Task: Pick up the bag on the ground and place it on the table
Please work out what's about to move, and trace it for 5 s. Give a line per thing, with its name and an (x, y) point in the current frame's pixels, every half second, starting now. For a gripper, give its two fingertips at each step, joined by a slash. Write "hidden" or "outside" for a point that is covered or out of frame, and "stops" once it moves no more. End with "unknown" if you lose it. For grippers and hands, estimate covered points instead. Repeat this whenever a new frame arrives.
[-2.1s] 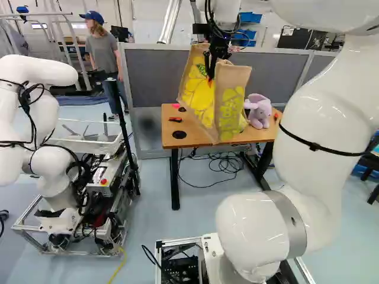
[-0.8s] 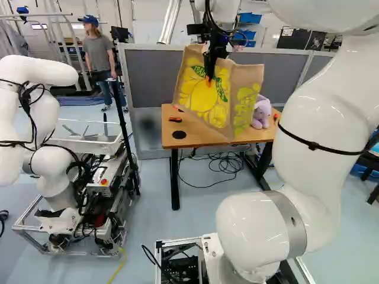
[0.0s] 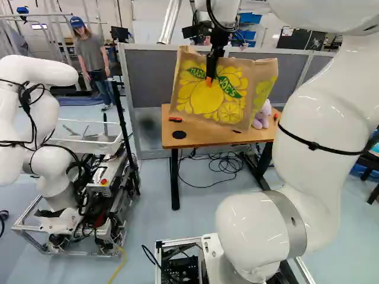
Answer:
lemon-print tote bag: (223, 88) (221, 86) (218, 86) (216, 86) (214, 86) (213, 85) (210, 93) (205, 100) (201, 107) (200, 109) (199, 111)
robot's right gripper: (208, 86)/(209, 85) (208, 86)/(208, 85) (208, 86)/(208, 85) (208, 86)/(208, 85) (206, 85)/(206, 85) (205, 84)/(205, 84) (203, 90)/(203, 90) (199, 98)/(199, 97) (196, 104)/(196, 104) stops

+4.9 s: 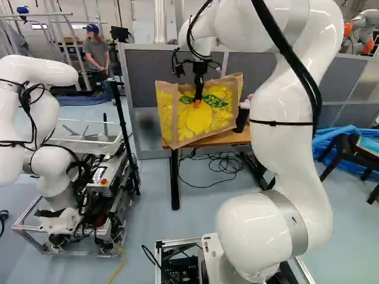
robot's right gripper: (195, 107)/(195, 107) (197, 106)/(196, 106) (196, 112)/(196, 111) (196, 113)/(196, 113) (198, 115)/(195, 107) (199, 109)/(195, 99) (199, 103)/(196, 92) (200, 97)/(196, 85) (201, 90)/(197, 77) (201, 83)/(197, 70) (202, 76)/(198, 61)

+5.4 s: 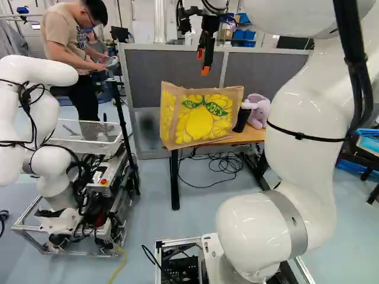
lemon-print tote bag: (200, 115) (200, 114) (199, 113) (198, 110) (196, 106) (194, 102) (192, 98) stops
robot's right gripper: (202, 74)/(198, 60) (202, 74)/(198, 60) (202, 74)/(198, 60) (202, 74)/(198, 60) (202, 74)/(198, 60) (202, 74)/(198, 60) (202, 74)/(198, 60) (202, 75)/(199, 60) (201, 77)/(199, 62) (200, 81)/(200, 65) (197, 88)/(202, 71)

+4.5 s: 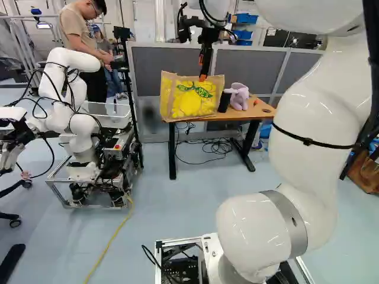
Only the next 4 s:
robot's right gripper: (200, 81)/(200, 65) (197, 88)/(202, 71) (195, 96)/(205, 78) (193, 104)/(208, 89) (192, 112)/(212, 100) (193, 118)/(216, 110) (194, 123)/(219, 118) (195, 126)/(221, 124) (196, 127)/(222, 126)

